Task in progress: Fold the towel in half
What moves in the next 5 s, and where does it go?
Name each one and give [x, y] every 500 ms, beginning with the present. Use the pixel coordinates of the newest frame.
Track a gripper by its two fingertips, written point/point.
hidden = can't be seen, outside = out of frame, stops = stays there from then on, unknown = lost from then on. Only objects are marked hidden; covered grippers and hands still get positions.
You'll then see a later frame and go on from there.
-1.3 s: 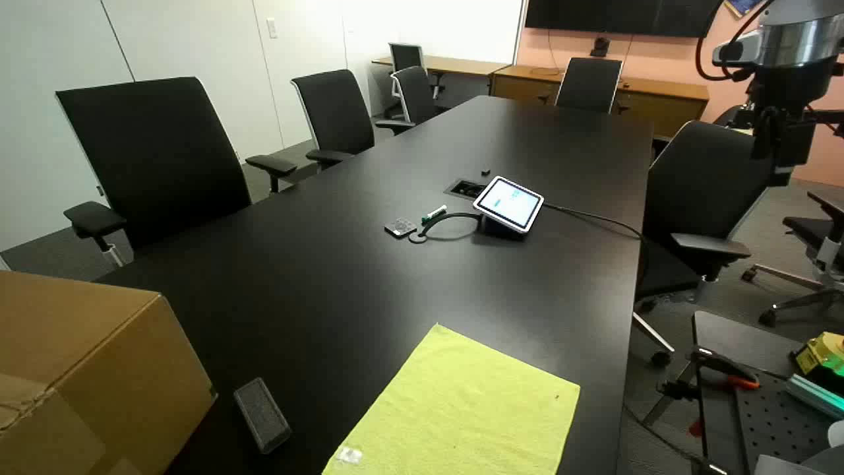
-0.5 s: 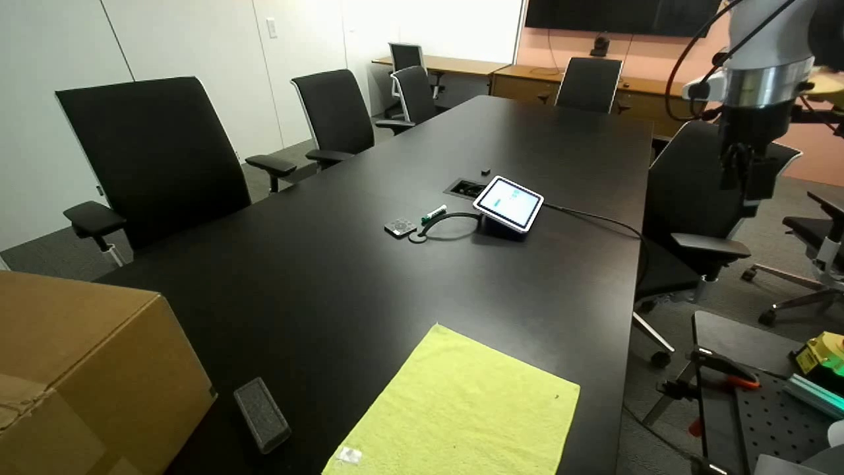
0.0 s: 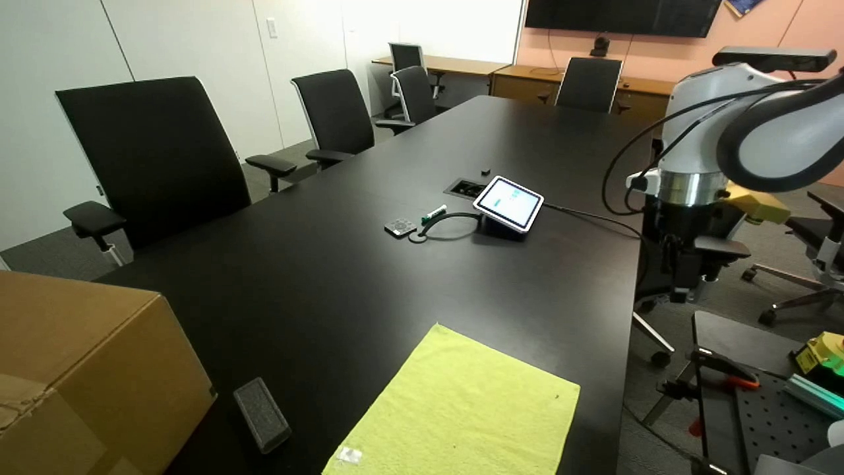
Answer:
gripper: [667, 273]/[677, 300] [641, 321]/[635, 345] [619, 352]/[612, 380] [592, 359]/[584, 390] [578, 368]/[568, 398] [571, 376]/[559, 407] [568, 374]/[554, 403] [566, 371]/[552, 401] [564, 375]/[553, 400] [562, 379]/[553, 399] [561, 383]/[556, 393]

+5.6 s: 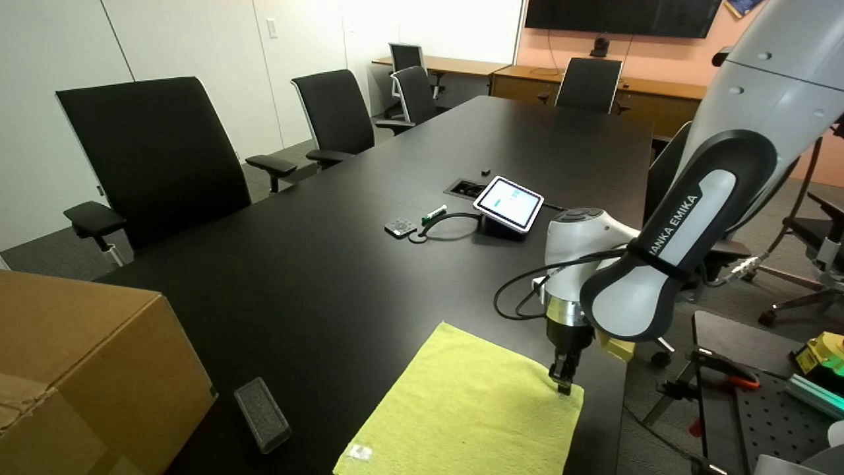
yellow towel: [470, 421] [468, 419] [460, 418] [454, 417] [449, 413] stops
gripper: [565, 389]/[564, 391] [555, 371]/[554, 372] [531, 348]/[530, 349] [500, 332]/[500, 334] [477, 312]/[476, 313] [460, 309]/[459, 311] [455, 298]/[442, 314] [491, 328]/[479, 365] [541, 379]/[557, 428] [567, 404]/[609, 453] [549, 421]/[604, 461]

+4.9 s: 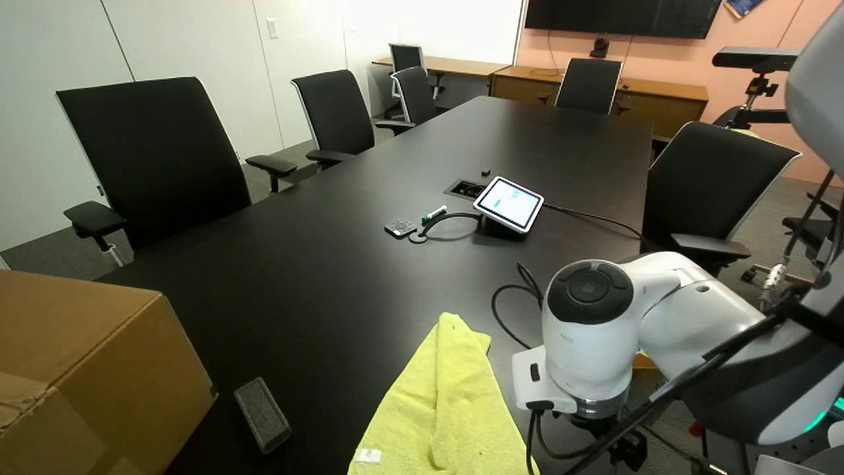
gripper: [558, 414]/[611, 455] [527, 449]/outside [503, 450]/outside [506, 450]/outside [506, 452]/outside [502, 446]/outside [511, 455]/[520, 463] [513, 442]/[515, 444] [514, 427]/[516, 429] [493, 424]/[496, 426] [454, 421]/[456, 423]

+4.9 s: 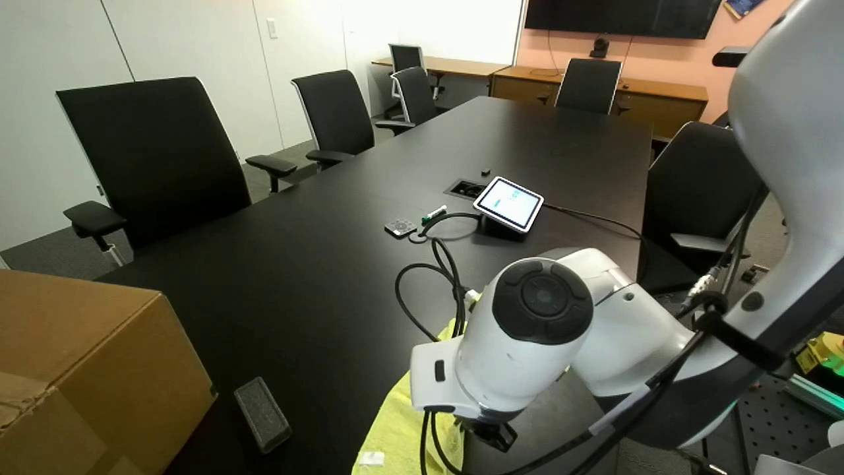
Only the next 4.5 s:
yellow towel: [430, 414] [419, 416] [409, 417] stops
gripper: [460, 421]/[461, 423] [418, 425]/[420, 427] [373, 428]/[375, 430] [353, 432]/[355, 436] [349, 420]/[365, 458] [388, 326]/[406, 373] [479, 244]/[487, 282] [585, 212]/[588, 247] [698, 163]/[704, 193] [757, 124]/[773, 147]

